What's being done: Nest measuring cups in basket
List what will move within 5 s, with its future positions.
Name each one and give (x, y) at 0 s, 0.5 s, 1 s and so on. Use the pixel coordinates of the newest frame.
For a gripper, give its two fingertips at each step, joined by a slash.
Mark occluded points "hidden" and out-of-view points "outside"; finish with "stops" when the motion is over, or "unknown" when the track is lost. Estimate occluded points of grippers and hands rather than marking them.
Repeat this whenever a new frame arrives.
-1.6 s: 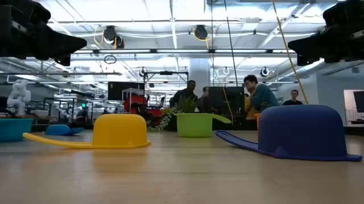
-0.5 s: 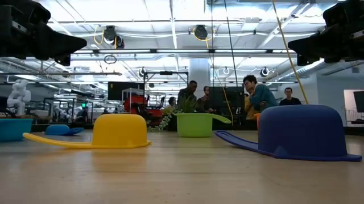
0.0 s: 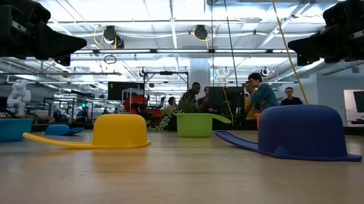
robot's left gripper: (86, 44)/(85, 43) (86, 44)/(85, 43) (86, 44)/(85, 43) (86, 44)/(85, 43) (86, 44)/(85, 43) (86, 33)/(85, 32) (92, 2)/(91, 1) outside outside outside outside
robot's right gripper: (290, 54)/(290, 54) (290, 54)/(290, 54) (290, 54)/(290, 54) (290, 54)/(290, 54) (290, 54)/(290, 54) (290, 54)/(290, 54) (290, 54)/(290, 54) (290, 54)/(290, 54) (290, 54)/(290, 54) (291, 30)/(291, 30) outside

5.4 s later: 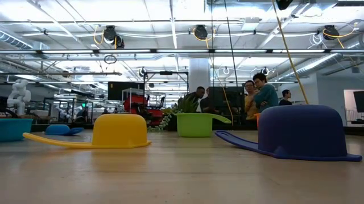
green measuring cup: (197, 124) (197, 124) (197, 124) (197, 124) (197, 124) (197, 124) (197, 124) (192, 121) (193, 118) (197, 86) (202, 35)
robot's left gripper: outside outside (161, 33)/(161, 33) (176, 66)/(176, 66) (174, 101)/(169, 114) (180, 106)/(176, 119) (180, 112)/(177, 121) (180, 117)/(179, 118) (180, 117)/(179, 118) (186, 87)/(185, 88) (184, 29)/(184, 29)
robot's right gripper: outside (237, 17)/(237, 17) (226, 59)/(226, 59) (222, 87)/(222, 87) (223, 92)/(223, 92) (227, 93)/(227, 93) (229, 95)/(229, 95) (230, 95)/(230, 95) (229, 95)/(229, 95) (229, 85)/(229, 85) (236, 28)/(236, 28)

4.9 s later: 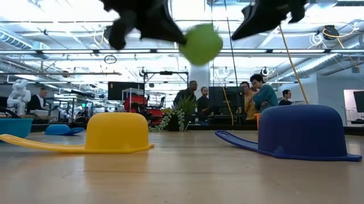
green measuring cup: (201, 44) (205, 0) hidden hidden hidden hidden hidden hidden (218, 16) (236, 54) (251, 76)
robot's left gripper: (186, 40)/(185, 40) outside outside outside outside outside outside outside outside (161, 6)/(161, 2) (166, 20)/(164, 17)
robot's right gripper: (234, 37)/(234, 37) (230, 6)/(229, 6) outside outside outside outside outside outside outside (255, 30)/(255, 29) (267, 48)/(267, 48)

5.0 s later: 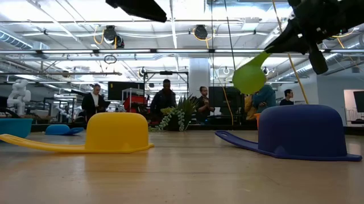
green measuring cup: (251, 76) (258, 84) (261, 89) (262, 90) (269, 93) (275, 97) (274, 100) (264, 103) (250, 102) (236, 98) (226, 96)
orange measuring cup: (275, 123) (275, 123) (275, 123) (275, 123) (275, 123) (275, 123) (273, 123) (264, 123) (252, 123) (239, 123) (231, 123)
robot's left gripper: (166, 20)/(164, 17) (168, 22)/(166, 19) (168, 22)/(166, 20) (166, 26)/(164, 24) (165, 26)/(163, 24) (169, 20)/(167, 19) stops
robot's right gripper: (267, 48)/(267, 48) (273, 58)/(273, 58) (276, 62)/(276, 62) (277, 62)/(277, 62) (277, 52)/(277, 52) (285, 66)/(285, 66) (284, 72)/(284, 72) (274, 75)/(274, 75) (256, 77)/(256, 77) (241, 70)/(241, 70) (236, 69)/(236, 69)

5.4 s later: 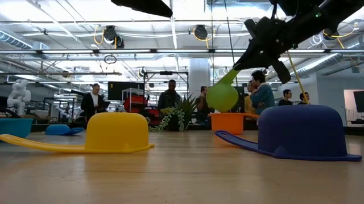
green measuring cup: (224, 95) (227, 95) (229, 95) (230, 97) (230, 99) (232, 102) (232, 107) (232, 108) (232, 110) (233, 118) (233, 120)
robot's left gripper: (171, 14)/(169, 13) (173, 12)/(171, 10) (176, 6)/(174, 4) (178, 2)/outside (179, 1)/outside (179, 1)/outside (179, 1)/outside (179, 1)/outside (176, 1)/outside (174, 14)/(175, 7) (174, 14)/(176, 8)
robot's right gripper: (234, 66)/(234, 66) (244, 70)/(244, 70) (248, 72)/(248, 72) (249, 77)/(249, 76) (249, 77)/(249, 76) (250, 79)/(250, 78) (253, 88)/(251, 81) (256, 96)/(253, 89) (257, 98)/(256, 93) (261, 105)/(261, 98) (254, 85)/(254, 83)

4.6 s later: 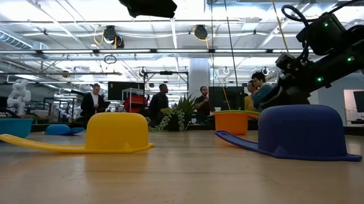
green measuring cup: (233, 120) (233, 120) (233, 120) (233, 120) (233, 121) (231, 120) (225, 118) (218, 115) (214, 113) stops
orange measuring cup: (233, 123) (233, 123) (233, 123) (233, 123) (233, 123) (231, 122) (225, 119) (218, 116) (214, 114) stops
robot's left gripper: (174, 14)/(175, 8) (175, 14)/(177, 8) (174, 14)/(176, 7) (174, 14)/(176, 7) (175, 13)/(176, 6) (175, 12)/(176, 6) (175, 12)/(176, 6) (176, 10)/(178, 2) stops
robot's right gripper: (261, 104)/(261, 98) (251, 83)/(250, 79) (257, 111)/(250, 106) (256, 115)/(248, 112) (257, 119)/(253, 116) (256, 118)/(255, 117) (246, 114)/(249, 114) (231, 104)/(236, 106) (228, 101)/(234, 103) (227, 99)/(233, 100) (227, 97)/(233, 98)

